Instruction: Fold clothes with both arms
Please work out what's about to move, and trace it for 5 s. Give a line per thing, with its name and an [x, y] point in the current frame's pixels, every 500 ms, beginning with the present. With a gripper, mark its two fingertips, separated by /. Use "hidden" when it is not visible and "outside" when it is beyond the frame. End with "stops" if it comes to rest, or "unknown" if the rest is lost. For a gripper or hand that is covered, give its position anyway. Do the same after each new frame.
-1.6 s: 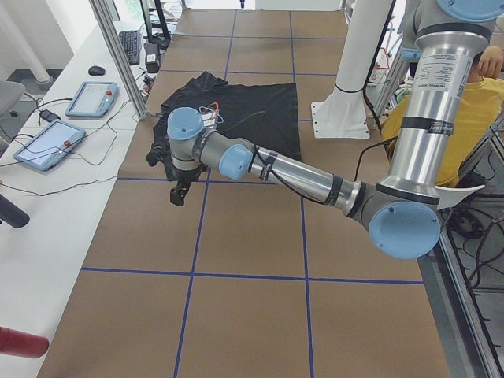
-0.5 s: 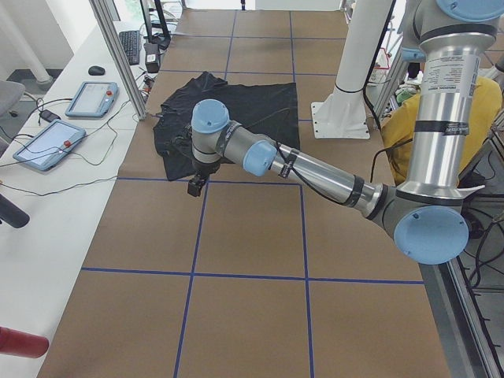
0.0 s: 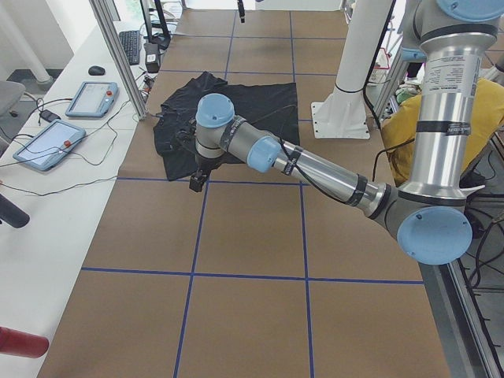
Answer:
robot's left gripper: [199, 189]/[214, 168] [199, 189]/[215, 169] [199, 188]/[215, 167] [200, 186]/[215, 166] [200, 186]/[215, 165] [200, 185]/[215, 165] [200, 183]/[216, 163] [204, 179]/[220, 159] [204, 176]/[219, 156] [191, 177]/[208, 157] [183, 179]/[195, 158]
robot's right gripper: [244, 23]/[242, 18] [216, 47]/[217, 41] [205, 67]/[209, 61] [204, 72]/[208, 66] [205, 73]/[208, 68] [206, 72]/[206, 72] [203, 69]/[203, 69] [203, 78]/[203, 78] [195, 90]/[195, 90] [194, 98]/[198, 95] [194, 92]/[202, 89]

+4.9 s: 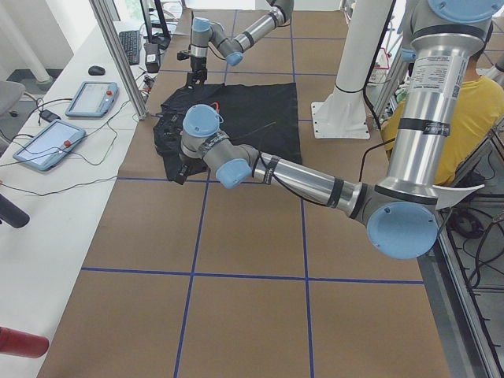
robot's left gripper: [182, 179]/[195, 158] [180, 172]/[191, 154] [169, 176]/[181, 161] [166, 180]/[176, 168] [165, 182]/[173, 171] [164, 182]/[171, 173] [165, 180]/[169, 174] [168, 166]/[168, 166] [176, 138]/[176, 138] [184, 121]/[184, 121] [185, 123]/[188, 113]
robot's right gripper: [192, 94]/[201, 90] [208, 81]/[216, 79] [217, 72]/[224, 71] [220, 72]/[227, 71] [222, 75]/[229, 74] stops

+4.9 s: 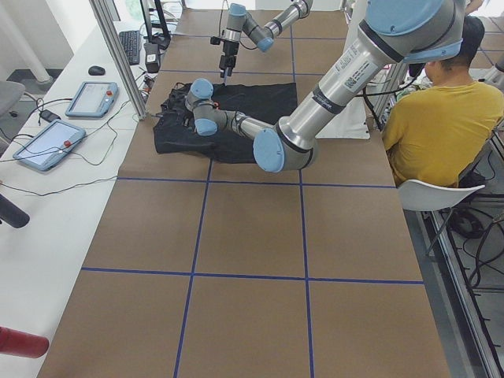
robot's left gripper: [184, 122]/[186, 115] [203, 129]/[207, 110] [228, 131]/[230, 111] [241, 129]/[241, 109] [244, 128]/[244, 108] [244, 128]/[244, 109] [245, 129]/[244, 110] [265, 133]/[259, 114] [272, 134]/[266, 116] stops
robot's right gripper: [222, 78]/[229, 77] [234, 80]/[243, 78] [269, 79]/[277, 73] [287, 86]/[294, 79] [291, 88]/[297, 82] [291, 87]/[295, 83] [293, 83]/[293, 83] [294, 80]/[294, 80] [294, 82]/[296, 81] stops

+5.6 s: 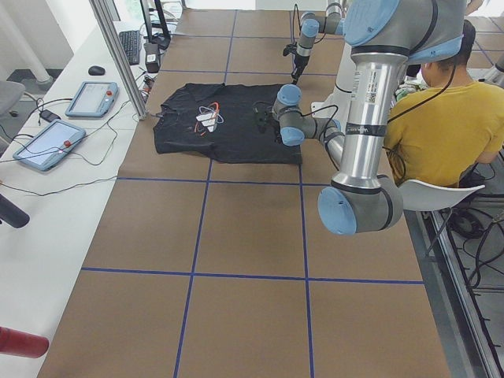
robot's left gripper: [275, 140]/[268, 123] [287, 149]/[278, 133] [299, 160]/[290, 145] [305, 164]/[294, 150] [304, 166]/[296, 154] [303, 166]/[296, 156] [301, 163]/[298, 159] [300, 151]/[300, 151] [306, 130]/[306, 130] [287, 114]/[287, 114] [250, 117]/[250, 117]
robot's right gripper: [295, 84]/[295, 84] [295, 80]/[295, 80] [295, 80]/[295, 80] [295, 80]/[295, 80] [295, 80]/[295, 80] [295, 80]/[295, 80] [295, 80]/[295, 80] [295, 79]/[295, 79] [300, 63]/[300, 63] [288, 53]/[288, 53] [258, 53]/[258, 53]

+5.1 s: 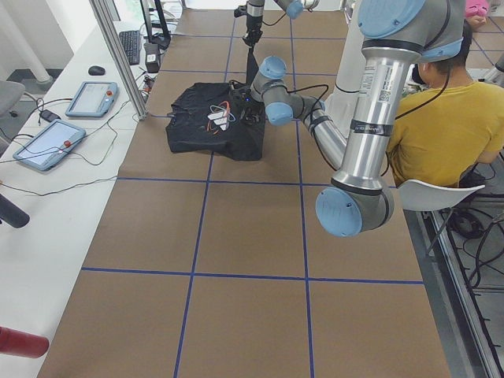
black printed T-shirt: [220, 118] [217, 118] [213, 118] [210, 118] stops
robot's left gripper: [246, 119]/[246, 118] [216, 123]/[216, 122] [196, 135]/[196, 135] [184, 143]/[184, 143] [176, 143]/[176, 143] [174, 149]/[174, 149] [176, 154]/[172, 141] [176, 150]/[171, 137] stops
robot's right gripper: [252, 53]/[252, 53] [225, 49]/[225, 49] [210, 60]/[210, 60] [206, 69]/[206, 69] [206, 71]/[206, 71] [204, 73]/[204, 73] [200, 75]/[204, 72] [214, 76]/[221, 73] [238, 79]/[245, 76] [242, 84]/[248, 81] [240, 86]/[246, 84]

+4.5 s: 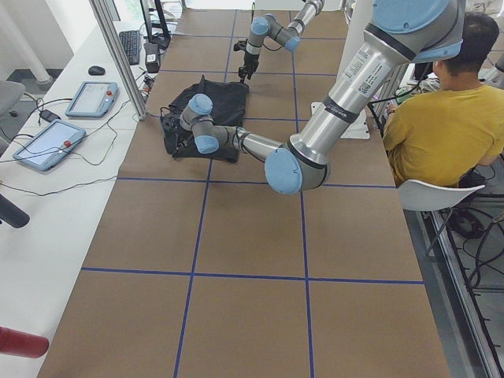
black printed T-shirt: [209, 120] [209, 120] [209, 120] [209, 120] [227, 114] [252, 106] [264, 102] stops
robot's left gripper: [176, 149]/[172, 136] [176, 149]/[172, 136] [176, 149]/[172, 137] [175, 149]/[171, 137] [176, 142]/[172, 129] [193, 135]/[190, 121] [228, 132]/[223, 119] [248, 140]/[243, 130] [251, 142]/[248, 136] [251, 140]/[251, 140] [249, 141]/[249, 141]
robot's right gripper: [242, 84]/[248, 81] [240, 87]/[246, 84] [241, 87]/[245, 85] [243, 86]/[244, 86] [268, 77]/[268, 77] [310, 81]/[310, 80] [319, 81]/[319, 81] stops

